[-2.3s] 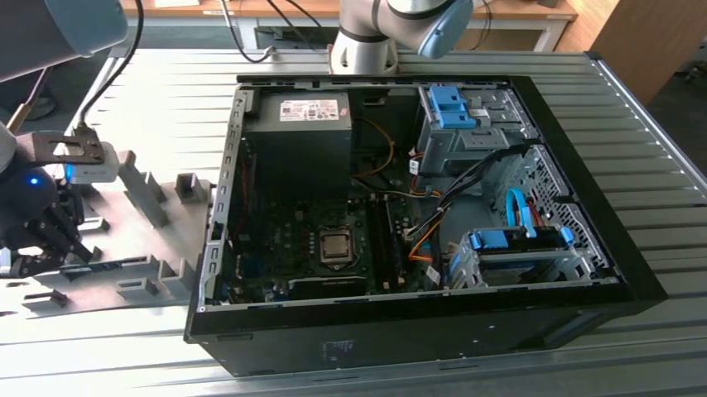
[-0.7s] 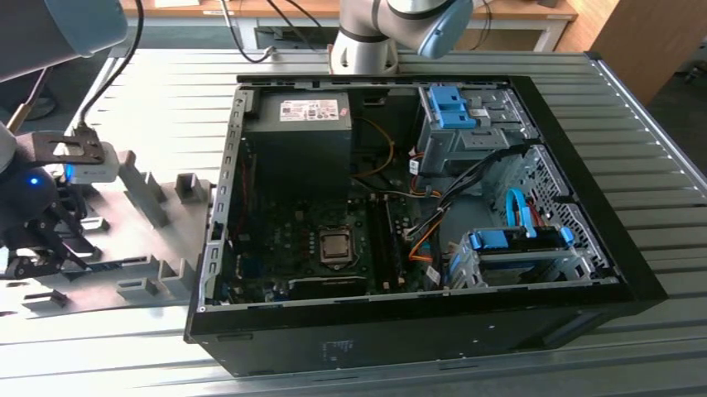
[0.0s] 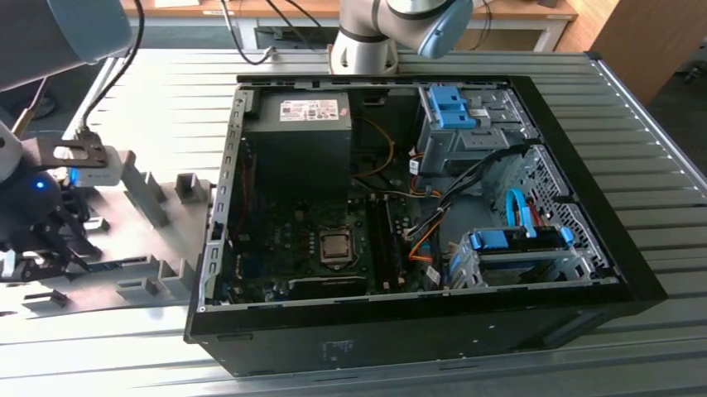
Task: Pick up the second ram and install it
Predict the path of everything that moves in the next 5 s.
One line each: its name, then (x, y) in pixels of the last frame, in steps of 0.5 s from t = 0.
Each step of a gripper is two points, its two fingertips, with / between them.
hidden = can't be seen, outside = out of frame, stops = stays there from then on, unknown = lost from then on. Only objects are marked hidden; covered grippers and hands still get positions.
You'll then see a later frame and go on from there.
gripper: (103, 254)/(96, 269) (104, 256)/(99, 271) (107, 253)/(102, 268) (109, 255)/(104, 269) (112, 258)/(107, 272) (115, 261)/(110, 275) (115, 261)/(110, 275) (114, 264)/(111, 272) stops

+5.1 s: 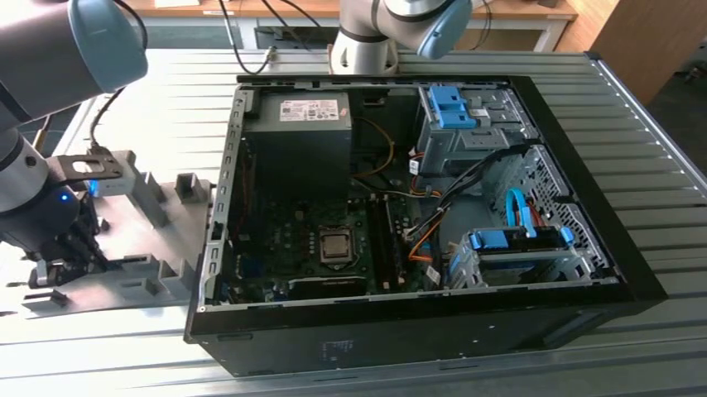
RAM stick: (93, 268) (89, 266) (84, 262) (81, 258) (78, 256) (75, 254) (74, 252) (72, 251) (70, 249) (67, 247) (65, 245)
gripper: (113, 266)/(112, 269) (111, 265)/(111, 267) (108, 261)/(107, 264) (104, 258)/(103, 260) (102, 255)/(101, 258) (100, 254)/(99, 256) (98, 252)/(97, 255) (97, 251)/(96, 253) (95, 249)/(94, 251) (93, 247)/(92, 250) (90, 245)/(89, 247)

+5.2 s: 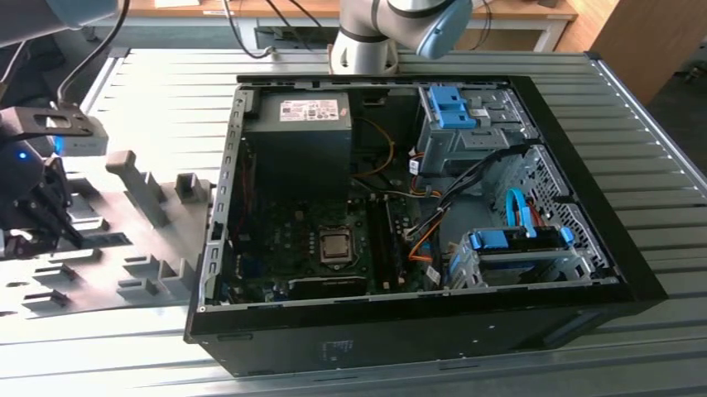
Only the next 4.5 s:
RAM stick: (64, 244) (60, 241) (57, 238) (54, 235) (51, 233) (48, 230) (45, 227) (42, 224) (39, 221) (35, 218)
gripper: (89, 244)/(88, 246) (86, 240)/(85, 243) (83, 238)/(82, 240) (80, 235)/(79, 238) (77, 233)/(76, 235) (74, 230)/(73, 232) (71, 227)/(70, 230) (68, 224)/(67, 227) (65, 221)/(64, 224) (62, 218)/(61, 221)

